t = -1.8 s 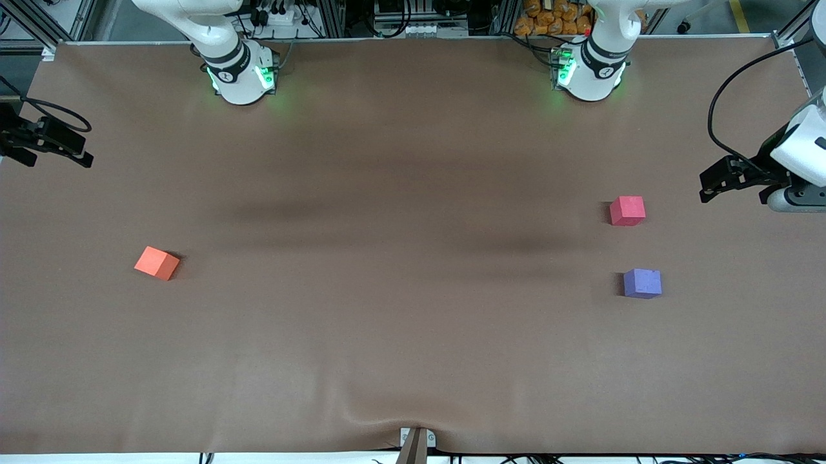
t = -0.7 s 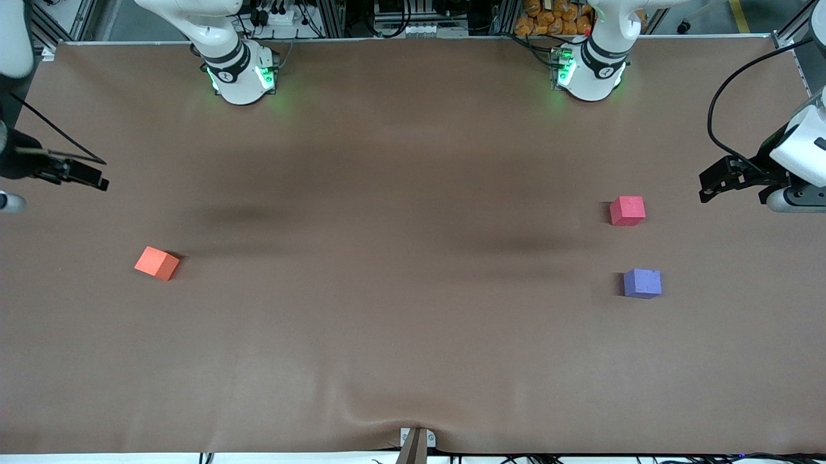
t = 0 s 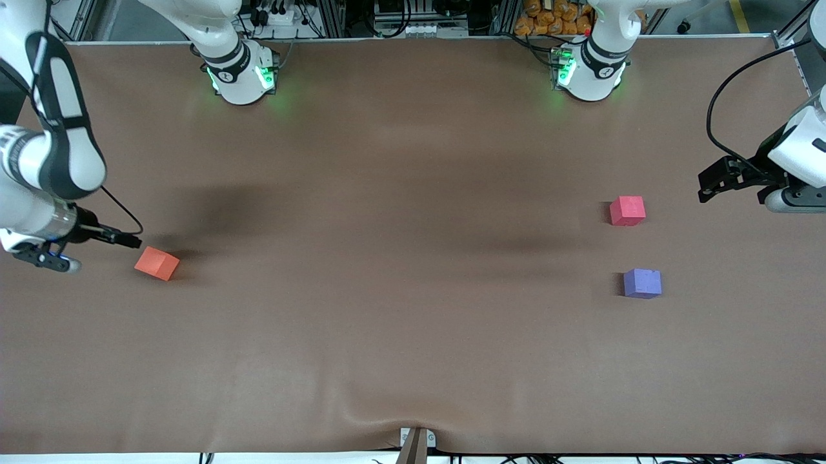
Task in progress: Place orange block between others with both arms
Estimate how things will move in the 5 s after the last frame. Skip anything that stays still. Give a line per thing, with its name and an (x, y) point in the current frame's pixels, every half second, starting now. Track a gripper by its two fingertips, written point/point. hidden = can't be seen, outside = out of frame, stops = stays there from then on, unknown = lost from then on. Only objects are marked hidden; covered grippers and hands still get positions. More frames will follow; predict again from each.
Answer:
orange block: (157, 263) (157, 263) (157, 263) (157, 263) (160, 264) (170, 267) (258, 267) (355, 265) (408, 248) (411, 243) (410, 241)
robot's right gripper: (105, 234)/(137, 243) (121, 250)/(151, 259) (132, 258)/(162, 266) (142, 260)/(171, 268) (152, 264)/(171, 268) (163, 269)/(183, 268) (241, 275)/(262, 268) (347, 261)/(368, 256) (408, 239)/(428, 236) (403, 244)/(423, 242) (397, 245)/(423, 243)

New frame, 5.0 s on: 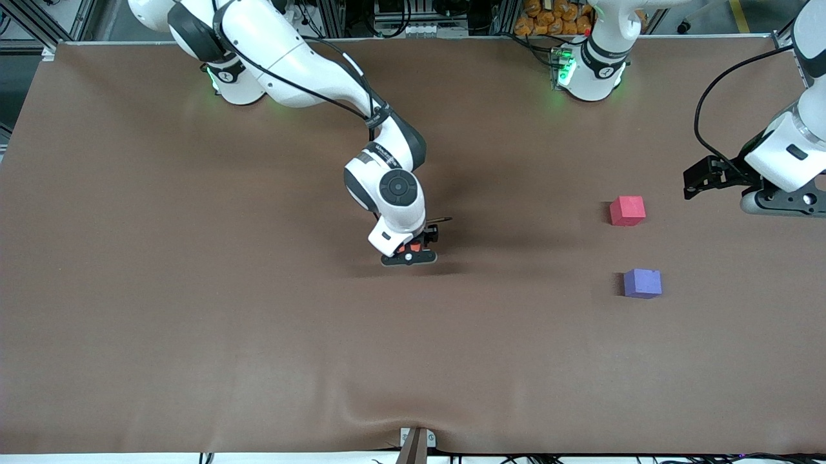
robot's left gripper: (688, 195)/(741, 198) (685, 195)/(739, 198) (673, 196)/(726, 201) (629, 213)/(675, 217) (523, 230)/(568, 232) (461, 240)/(503, 242) (418, 246)/(457, 247) (402, 247)/(437, 246) (397, 244)/(432, 243) (390, 245)/(424, 244) (394, 244)/(420, 243)
robot's right gripper: (397, 246)/(423, 243) (390, 239)/(424, 236) (329, 273)/(366, 273) (227, 321)/(265, 321) (182, 344)/(219, 343) (151, 351)/(189, 351) (136, 325)/(175, 325) (92, 252)/(138, 254) (72, 193)/(119, 192) (19, 158)/(70, 158) (10, 150)/(62, 150)

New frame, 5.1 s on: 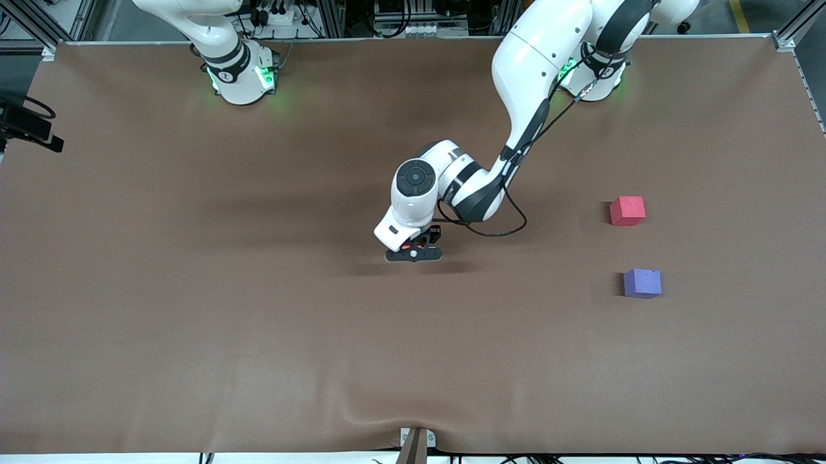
orange block: (410, 241) (467, 250) (523, 259) (580, 263) (627, 247) (648, 237) (641, 243) (635, 246) stops
robot's left gripper: (398, 244)/(420, 243) (424, 246)/(445, 244) (507, 262)/(529, 260) (574, 270)/(595, 267) (625, 248)/(645, 246) (642, 238)/(662, 238) (633, 244)/(653, 245) (628, 248)/(647, 249) (625, 250)/(644, 250) (626, 253)/(660, 254) (646, 259)/(685, 258)
robot's right gripper: (8, 146)/(61, 147) (11, 140)/(65, 140) outside/(54, 142) (2, 141)/(58, 143) (7, 138)/(63, 143) outside/(50, 140) outside/(49, 140) outside/(50, 140) (5, 134)/(59, 140) (11, 134)/(64, 139) (17, 130)/(71, 133)

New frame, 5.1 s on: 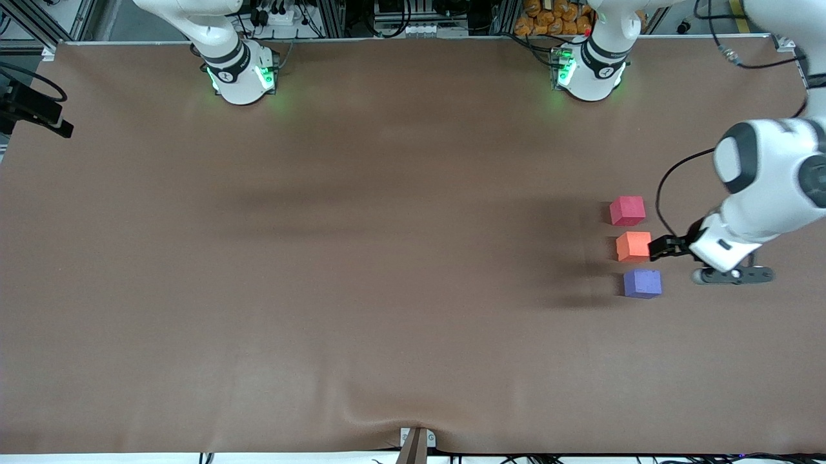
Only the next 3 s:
robot's left gripper: (654, 258)/(694, 257) (665, 260)/(709, 260) (672, 260)/(720, 261) (679, 209)/(733, 209) (700, 173)/(757, 172) stops

